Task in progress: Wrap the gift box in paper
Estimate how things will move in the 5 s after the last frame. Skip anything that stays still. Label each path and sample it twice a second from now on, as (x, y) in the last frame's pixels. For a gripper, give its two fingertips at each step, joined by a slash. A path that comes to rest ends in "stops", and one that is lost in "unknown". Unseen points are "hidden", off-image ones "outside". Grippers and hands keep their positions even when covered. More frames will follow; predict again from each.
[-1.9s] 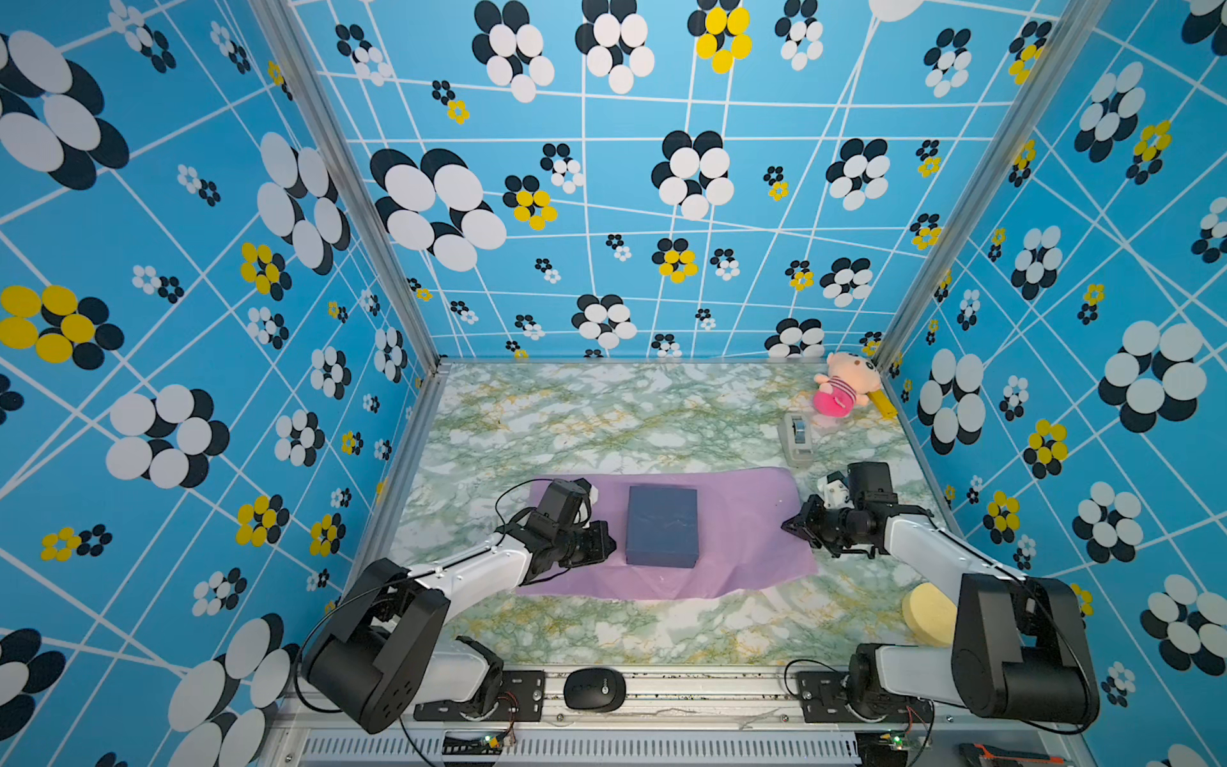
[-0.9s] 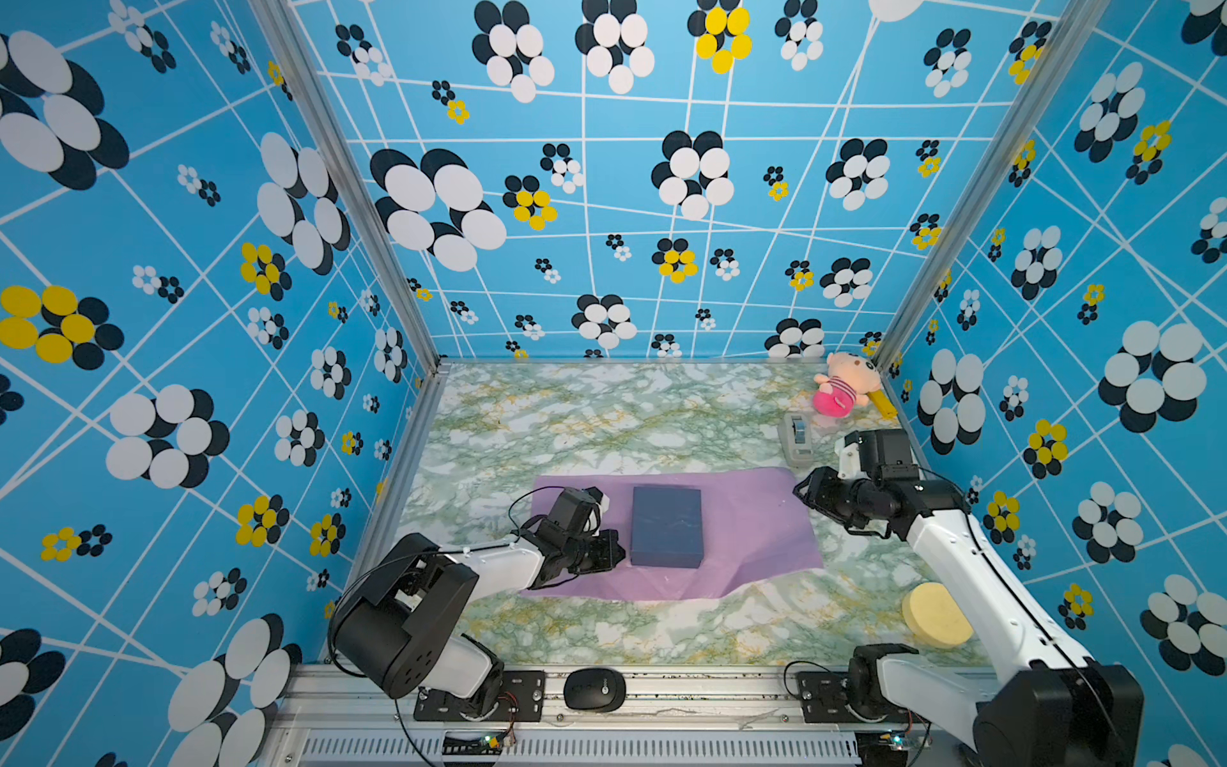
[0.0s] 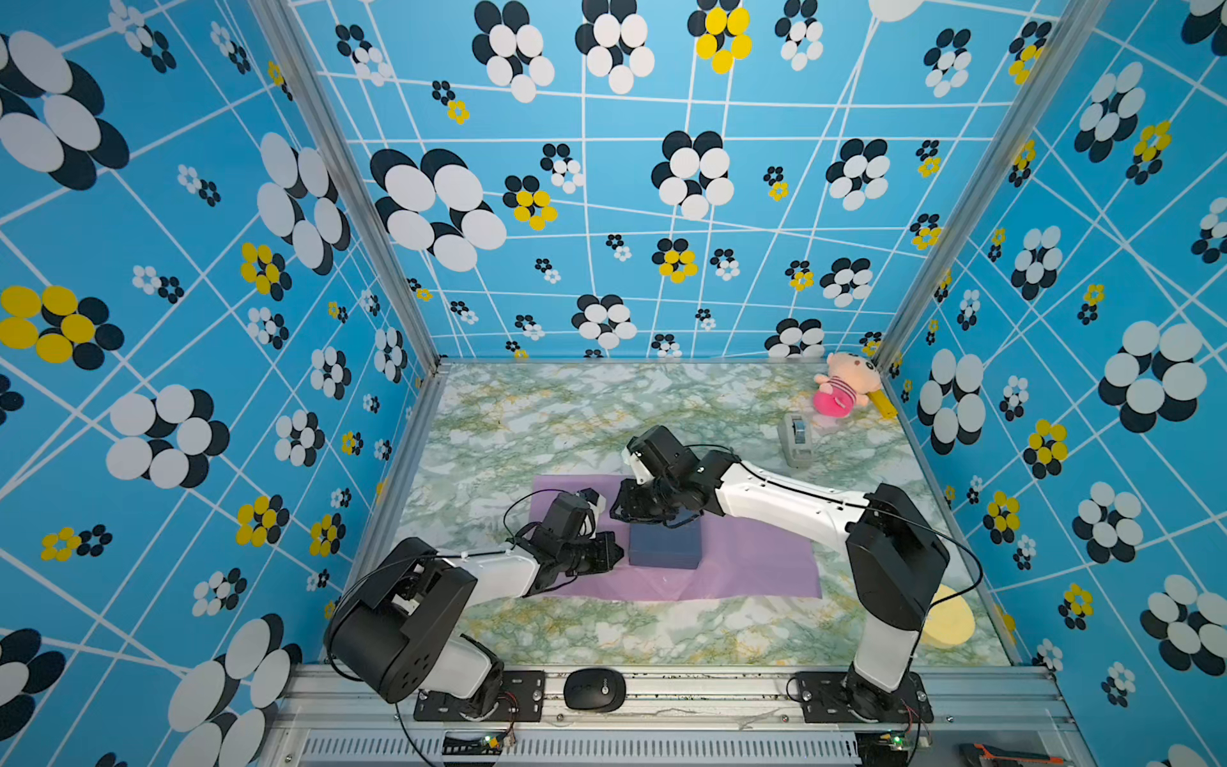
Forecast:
purple and pink wrapping paper: (669, 535) (669, 535) (669, 535) (669, 535) (669, 535) (669, 534) (669, 533) (663, 532) (639, 531) (624, 531) (621, 531)
robot's left gripper: (621, 554)/(622, 554) (619, 553)/(620, 553) (619, 553)/(620, 553) (613, 512)/(621, 512) (665, 512)/(669, 513) (668, 516)/(672, 517) (669, 515)/(672, 516) (670, 514)/(673, 514) (670, 513)/(673, 513) (636, 493)/(657, 492) (623, 501)/(650, 492)
robot's right gripper: (611, 513)/(621, 514) (614, 525)/(623, 525) (617, 527)/(625, 528) (704, 476)/(720, 484) (814, 543)/(833, 567) (790, 538)/(804, 561) (782, 505)/(792, 520) (780, 529)/(781, 530) (710, 501)/(710, 501) (663, 512)/(663, 512) (651, 519)/(652, 519)

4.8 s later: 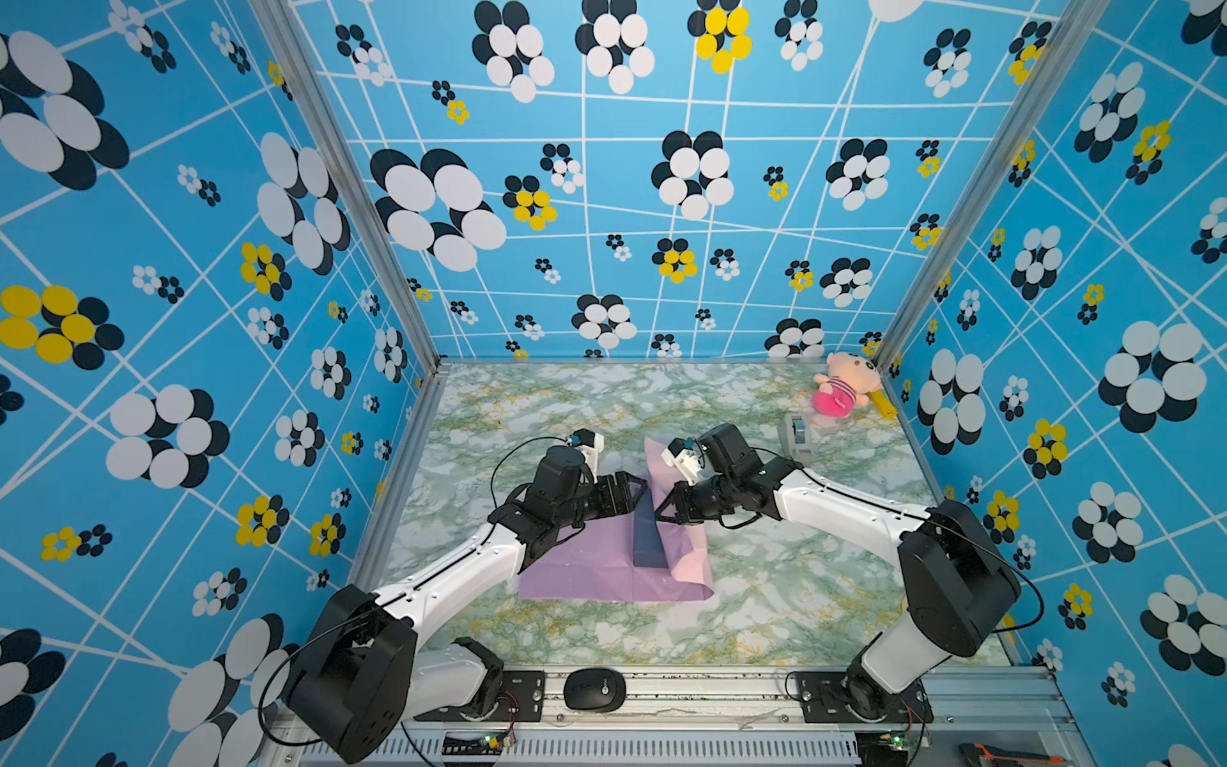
robot's left gripper: (618, 490)/(646, 484) (631, 495)/(655, 486) (634, 501)/(646, 497) (635, 499)/(643, 497) (632, 502)/(644, 499) (630, 507)/(649, 502) (637, 510)/(644, 508) (591, 515)/(612, 505) (507, 593)/(530, 559) (533, 575)/(545, 554) (549, 552)/(550, 551)
robot's right gripper: (655, 516)/(655, 516) (647, 524)/(654, 524) (640, 523)/(653, 522) (692, 484)/(713, 488) (680, 520)/(704, 523) stops

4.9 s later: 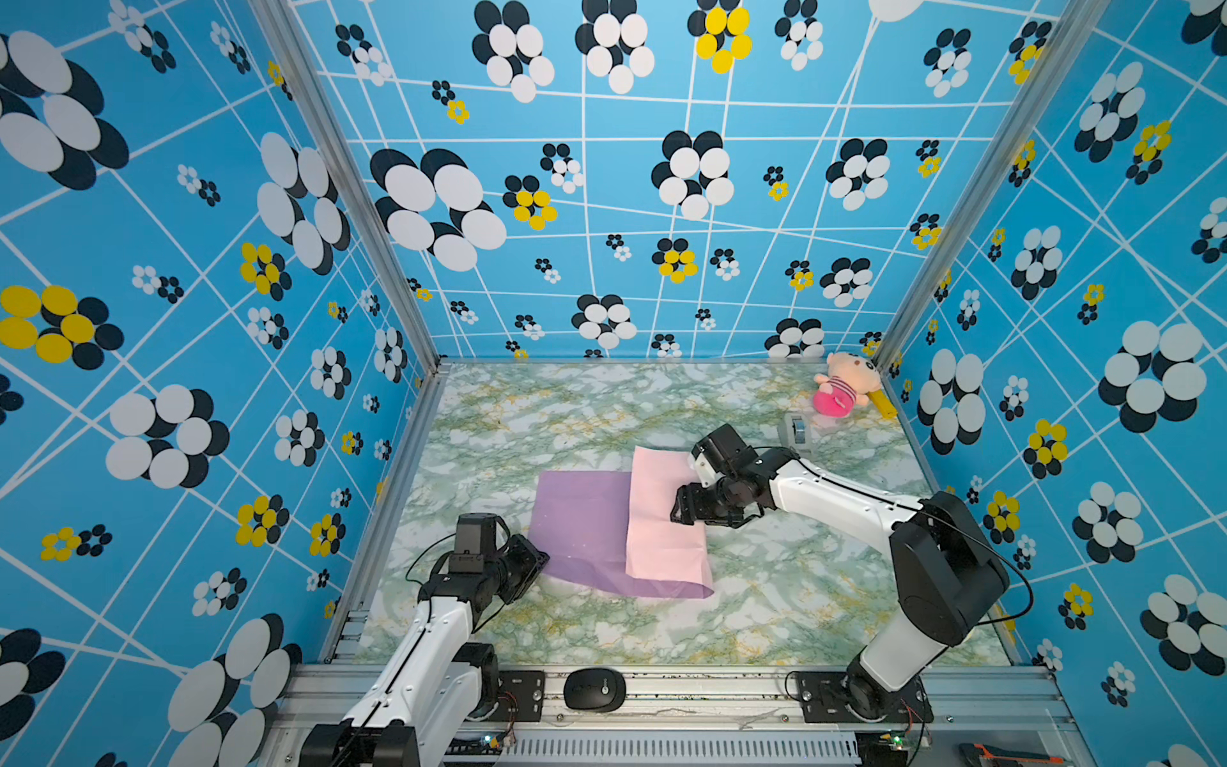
purple and pink wrapping paper: (623, 525) (644, 523) (661, 516) stops
robot's left gripper: (545, 560)/(547, 556) (592, 527)/(593, 527) (644, 533)/(645, 533) (668, 550)/(668, 550) (666, 553)/(667, 554) (672, 553)/(676, 557) (615, 490)/(646, 494) (618, 518)/(649, 513) (634, 506)/(668, 504) stops
robot's right gripper: (673, 518)/(702, 519) (673, 517)/(700, 518) (673, 517)/(700, 518) (670, 514)/(696, 517) (677, 501)/(706, 514) (680, 503)/(700, 512) (686, 507)/(702, 513) (684, 507)/(701, 514) (676, 504)/(696, 511) (677, 503)/(701, 511) (672, 493)/(701, 506)

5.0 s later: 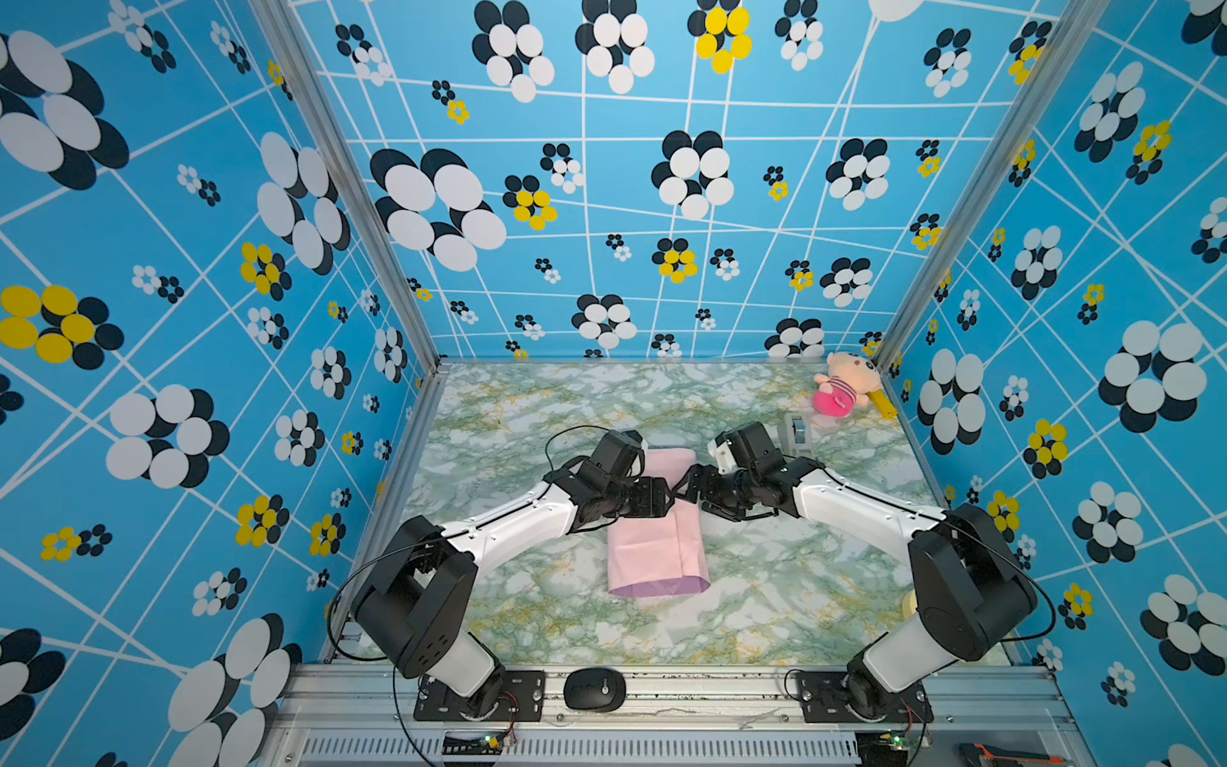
robot's left gripper: (643, 502)/(674, 500) (650, 505)/(669, 504) (647, 504)/(671, 504) (595, 512)/(625, 504) (623, 511)/(653, 504) (631, 513)/(662, 507) (615, 511)/(643, 504) (630, 509)/(647, 504) stops

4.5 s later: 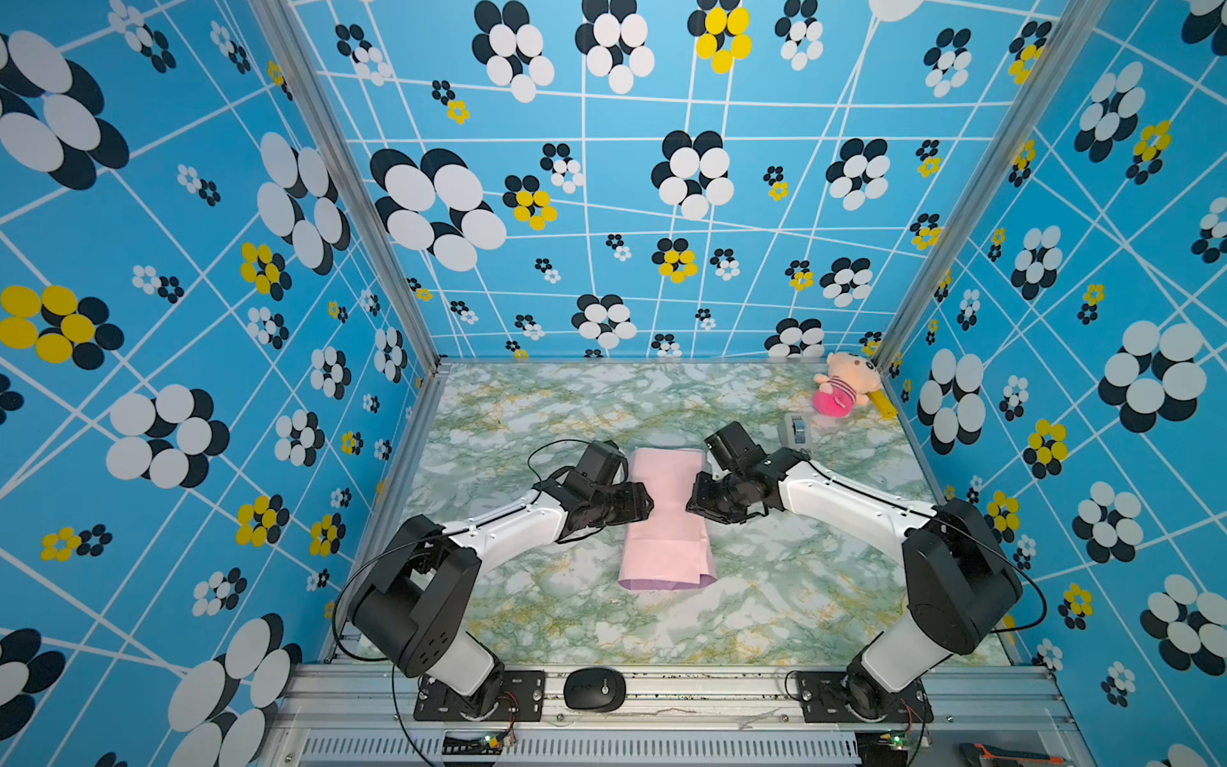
robot's right gripper: (688, 508)/(699, 512) (684, 505)/(711, 515) (678, 530)/(707, 542) (675, 539)/(704, 552) (680, 544)/(703, 555) (680, 558)/(694, 566) (690, 538)/(720, 553) (680, 505)/(707, 512) (684, 505)/(695, 508) (676, 499)/(689, 502) (678, 498)/(701, 503)

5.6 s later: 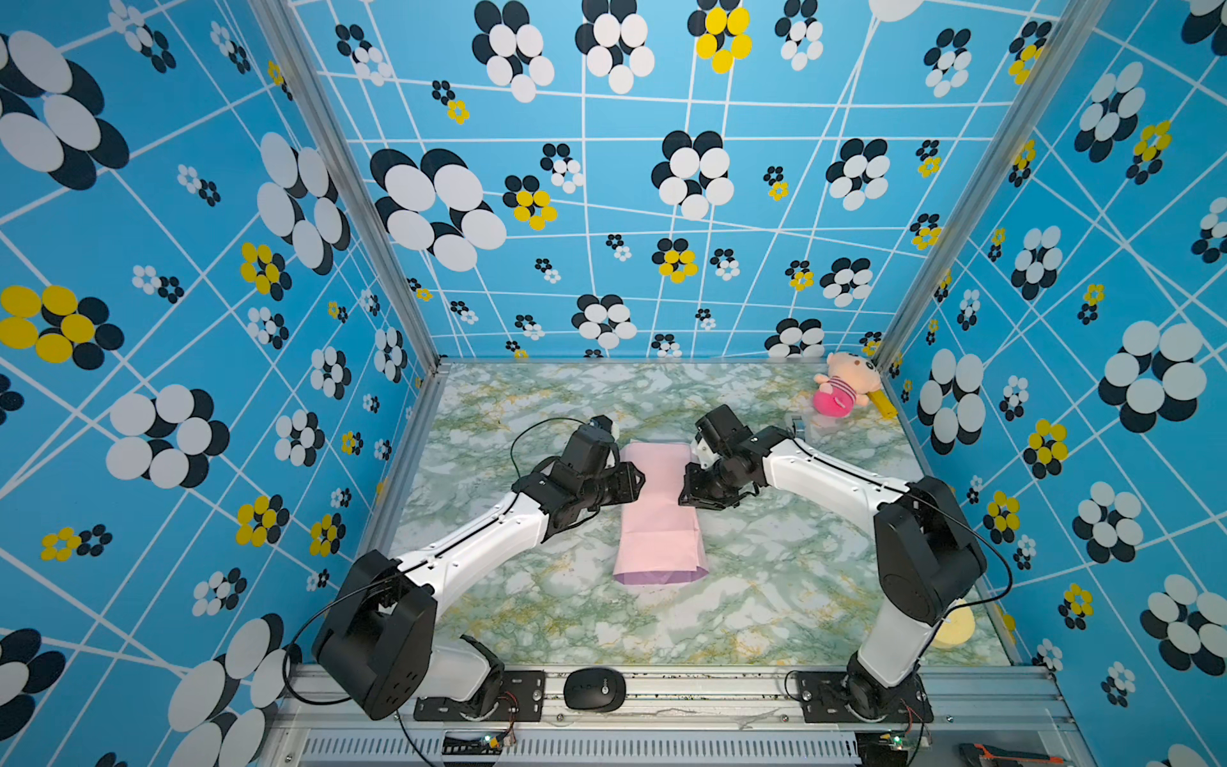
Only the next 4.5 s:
robot's left gripper: (630, 480)/(644, 478) (670, 485)/(674, 484) stops
robot's right gripper: (680, 502)/(690, 504) (680, 502)/(690, 504) (678, 500)/(698, 504) (787, 458)/(800, 467) (808, 454)/(818, 466) (804, 436)/(813, 444) (803, 429)/(810, 435) (797, 438)/(805, 444) stops

